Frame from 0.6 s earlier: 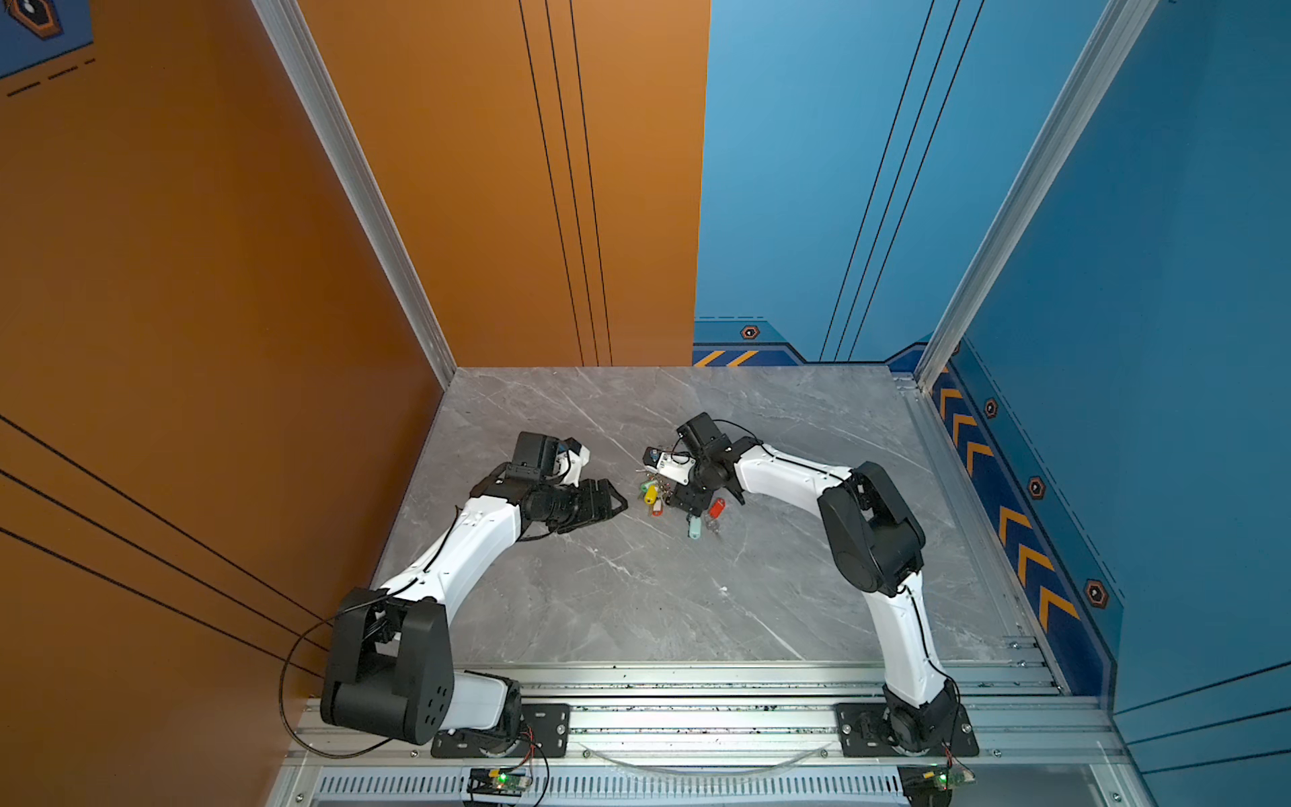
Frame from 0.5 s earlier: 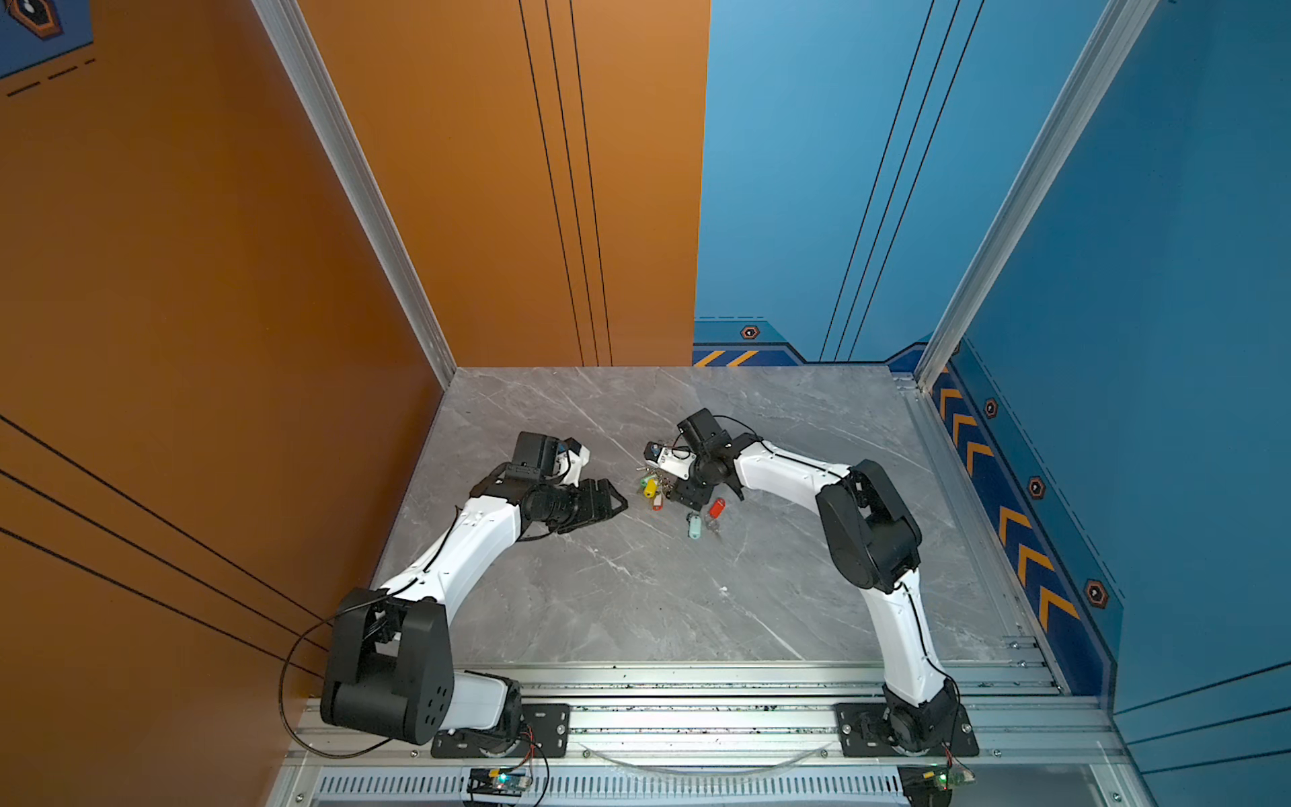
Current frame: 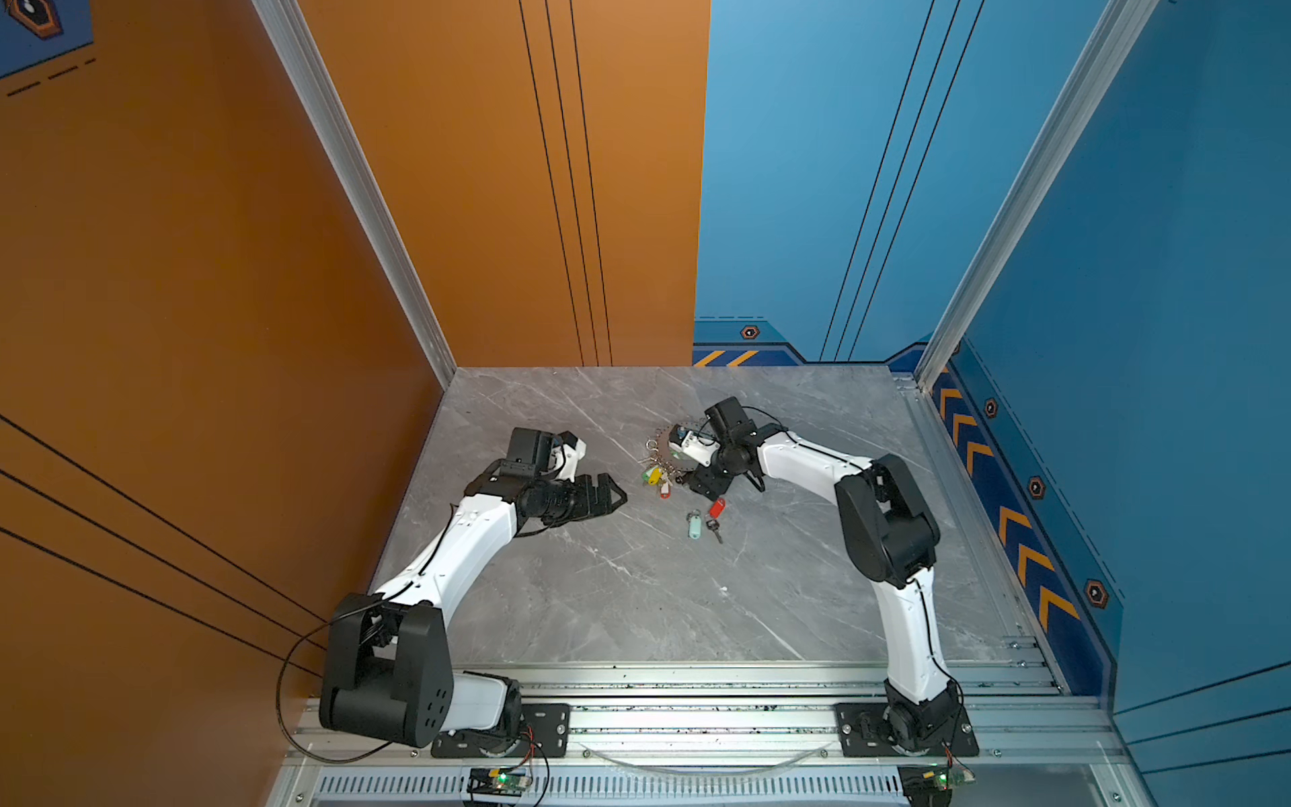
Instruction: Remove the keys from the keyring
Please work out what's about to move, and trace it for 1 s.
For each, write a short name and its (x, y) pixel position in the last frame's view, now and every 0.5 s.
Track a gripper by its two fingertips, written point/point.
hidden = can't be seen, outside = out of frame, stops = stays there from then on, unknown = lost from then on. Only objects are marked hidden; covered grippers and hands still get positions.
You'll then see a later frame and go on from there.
robot's left gripper: (586, 509)/(624, 498) (521, 501)/(568, 501) (497, 501)/(545, 498)
robot's right gripper: (694, 487)/(711, 457) (779, 475)/(820, 454) (821, 512)/(871, 506)

